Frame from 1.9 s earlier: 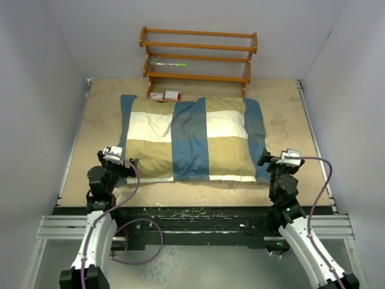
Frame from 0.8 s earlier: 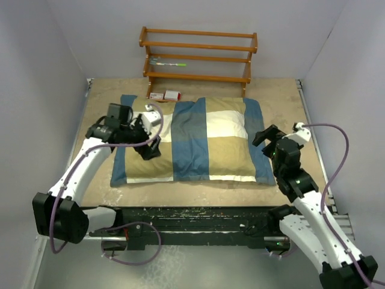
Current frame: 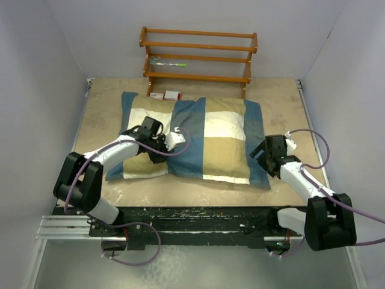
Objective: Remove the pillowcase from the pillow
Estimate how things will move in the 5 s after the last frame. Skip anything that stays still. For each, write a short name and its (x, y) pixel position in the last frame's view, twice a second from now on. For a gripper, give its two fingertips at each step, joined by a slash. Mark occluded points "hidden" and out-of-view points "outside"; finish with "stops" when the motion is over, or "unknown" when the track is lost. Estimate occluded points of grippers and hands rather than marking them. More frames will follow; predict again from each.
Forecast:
blue, tan and white checked pillowcase: (191, 140) (185, 137) (170, 127) (157, 116) (160, 111) (177, 103) (177, 112) (172, 115) (169, 107) (176, 104) (174, 99)
robot's left gripper: (162, 157)/(164, 161) (153, 149)/(160, 166) (155, 132)/(160, 157) (140, 130)/(153, 151) (149, 118)/(149, 118) (167, 85)/(167, 86) (149, 113)/(149, 114) (136, 124)/(136, 125) (110, 89)/(132, 111) (130, 94)/(147, 122) (124, 86)/(144, 109)
robot's right gripper: (253, 156)/(266, 168) (231, 155)/(232, 156) (205, 101)/(205, 101) (135, 84)/(135, 84) (149, 88)/(154, 87) (225, 97)/(243, 91) (207, 98)/(224, 88) (187, 94)/(194, 78) (193, 58)/(193, 58) (176, 58)/(176, 58) (159, 60)/(159, 60)

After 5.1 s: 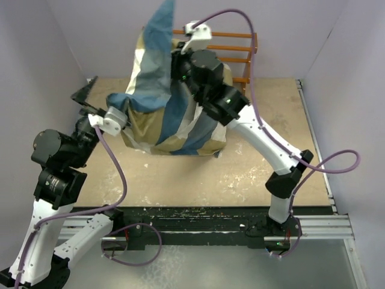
blue, tan and white checked pillowcase: (172, 98) (195, 88) (185, 96) (186, 102) (189, 101) (194, 97) (188, 96) (178, 99) (178, 98) (181, 98) (189, 96)
robot's left gripper: (101, 76)/(129, 96) (120, 92)/(142, 116) (185, 109)/(190, 136) (180, 91)/(191, 114) (167, 82)/(167, 82) (138, 59)/(147, 67) (180, 98)/(187, 122) (173, 83)/(181, 95) (173, 79)/(186, 99) (175, 79)/(176, 80) (166, 59)/(166, 59)
robot's right gripper: (174, 53)/(174, 53) (224, 45)/(224, 45) (181, 62)/(181, 62) (185, 64)/(185, 64) (189, 68)/(189, 68) (201, 63)/(201, 63) (188, 66)/(188, 67) (184, 69)/(184, 69) (184, 68)/(184, 68) (186, 70)/(186, 70) (200, 65)/(203, 66)

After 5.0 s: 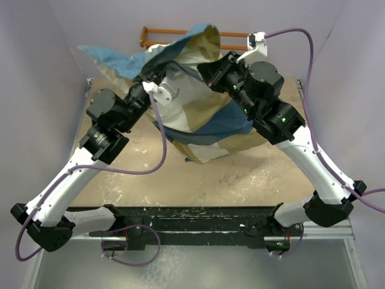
blue, tan and white checked pillowcase: (189, 96) (189, 95) (176, 94) (170, 111) (166, 117) (172, 130) (189, 132) (188, 124) (180, 109) (178, 104) (171, 105)
robot's left gripper: (167, 61)/(167, 61) (173, 56)/(173, 56) (181, 56)/(181, 56) (185, 55)/(185, 55) (189, 58)/(189, 58) (184, 45)/(184, 45) (167, 63)/(181, 81) (165, 94)/(182, 113) (161, 85)/(161, 85) (161, 43)/(161, 43) (177, 49)/(177, 49)
robot's right gripper: (199, 65)/(201, 66) (215, 69)/(232, 68) (189, 90)/(204, 83) (164, 77)/(184, 68) (163, 88)/(179, 81) (166, 93)/(179, 85) (177, 90)/(177, 90) (172, 68)/(172, 68) (166, 70)/(166, 70) (188, 67)/(202, 60) (200, 87)/(220, 75)

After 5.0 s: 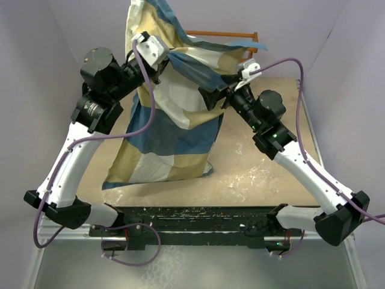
blue, tan and white checked pillowcase: (171, 105) (174, 105) (177, 105) (177, 105) (174, 106) (176, 106) (181, 112) (184, 113) (190, 121) (195, 118) (195, 109)
white pillow with yellow edge: hidden hidden hidden hidden hidden hidden (182, 112) (184, 113) (189, 114) (191, 108) (187, 102)
robot's left gripper: (176, 49)/(176, 49) (186, 55)/(186, 55) (191, 58)/(191, 58) (193, 59)/(193, 59) (191, 52)/(191, 52) (193, 55)/(193, 55) (174, 33)/(174, 33) (157, 26)/(157, 26) (143, 48)/(165, 68) (144, 62)/(161, 94) (161, 58)/(178, 72)
robot's right gripper: (200, 87)/(221, 75) (182, 108)/(197, 90) (167, 97)/(186, 85) (164, 75)/(185, 69) (151, 73)/(174, 72) (168, 84)/(168, 84) (185, 93)/(185, 93) (199, 107)/(199, 106) (208, 94)/(208, 94) (198, 77)/(199, 77) (181, 79)/(182, 79)

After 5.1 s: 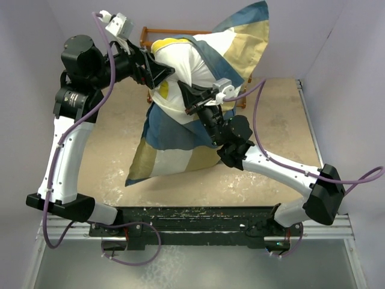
blue, tan and white checked pillowcase: (195, 106) (197, 110) (195, 113) (193, 114) (194, 116) (195, 122) (190, 137) (188, 140) (182, 128) (157, 128) (152, 132)
white pillow with yellow edge: (186, 100) (188, 103) (186, 105) (184, 106) (184, 109) (182, 113) (181, 124) (181, 122) (175, 102) (157, 99) (164, 108)
robot's left gripper: (157, 55)/(174, 68) (163, 59)/(176, 70) (165, 71)/(165, 71) (162, 70)/(162, 70) (160, 75)/(160, 75) (154, 86)/(154, 86) (142, 113)/(143, 113) (135, 102)/(135, 103) (123, 71)/(123, 71) (117, 56)/(117, 56) (142, 72)/(142, 72)
robot's right gripper: (179, 80)/(180, 80) (170, 88)/(170, 88) (165, 96)/(172, 91) (244, 41)/(264, 40) (268, 49)/(282, 54) (280, 47)/(281, 47) (285, 73)/(285, 73) (282, 95)/(282, 95) (278, 108)/(278, 108) (256, 102)/(269, 107) (218, 82)/(232, 57)

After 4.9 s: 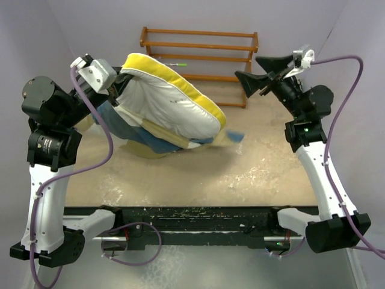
blue, tan and white checked pillowcase: (152, 130) (153, 137) (154, 137) (162, 130) (161, 132) (155, 132) (129, 112) (136, 117) (137, 119) (131, 122) (129, 123)
white pillow with yellow edge: (162, 105) (168, 114) (173, 117) (186, 120) (187, 123) (184, 127) (169, 135) (176, 144) (178, 141) (176, 138) (176, 138)
robot's left gripper: (135, 67)/(135, 67) (152, 76)/(152, 76) (152, 72)/(167, 99) (128, 88)/(139, 109) (133, 84)/(139, 108) (140, 109)/(140, 109) (133, 98)/(133, 98) (151, 117)/(151, 117) (147, 109)/(147, 109) (144, 107)/(144, 107) (142, 112)/(142, 112)
robot's right gripper: (235, 72)/(254, 58) (185, 107)/(192, 80) (185, 101)/(186, 99) (200, 112)/(201, 111) (195, 120)/(195, 118) (200, 120)/(209, 97) (205, 107)/(217, 80) (177, 128)/(183, 104) (186, 125)/(193, 99) (180, 122)/(187, 98) (179, 131)/(183, 112)

